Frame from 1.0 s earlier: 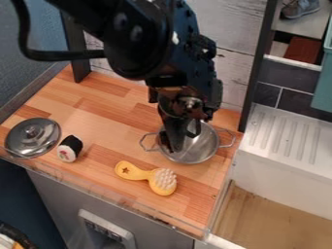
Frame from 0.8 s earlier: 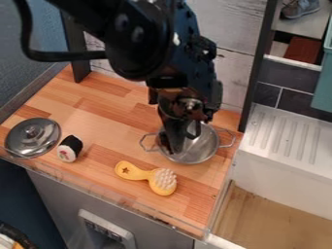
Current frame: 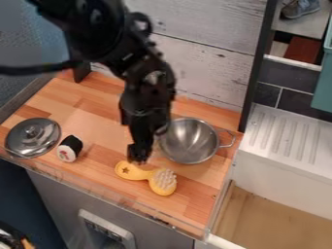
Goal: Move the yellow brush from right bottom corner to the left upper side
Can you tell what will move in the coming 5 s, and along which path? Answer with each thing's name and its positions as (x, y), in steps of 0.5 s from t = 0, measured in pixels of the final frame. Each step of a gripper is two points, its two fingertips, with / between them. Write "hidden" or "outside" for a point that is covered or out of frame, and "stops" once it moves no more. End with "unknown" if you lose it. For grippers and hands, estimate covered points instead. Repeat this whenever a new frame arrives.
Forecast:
yellow brush: (149, 177) (149, 177) (149, 177) (150, 174) (153, 169) (152, 183) (124, 178) (111, 135) (96, 98) (83, 89) (74, 94)
steel pot with two handles: (188, 140) (188, 140) (188, 140) (189, 140) (195, 139) stops
black robot gripper: (137, 163)/(147, 138) (137, 190)/(146, 162) (146, 201)/(154, 171) (154, 194)/(160, 165) (158, 188)/(161, 162) (151, 204)/(152, 185) (124, 202)/(123, 185) (117, 154)/(111, 142) (103, 109)/(96, 101) (89, 97)/(83, 90) (79, 101)/(73, 94)

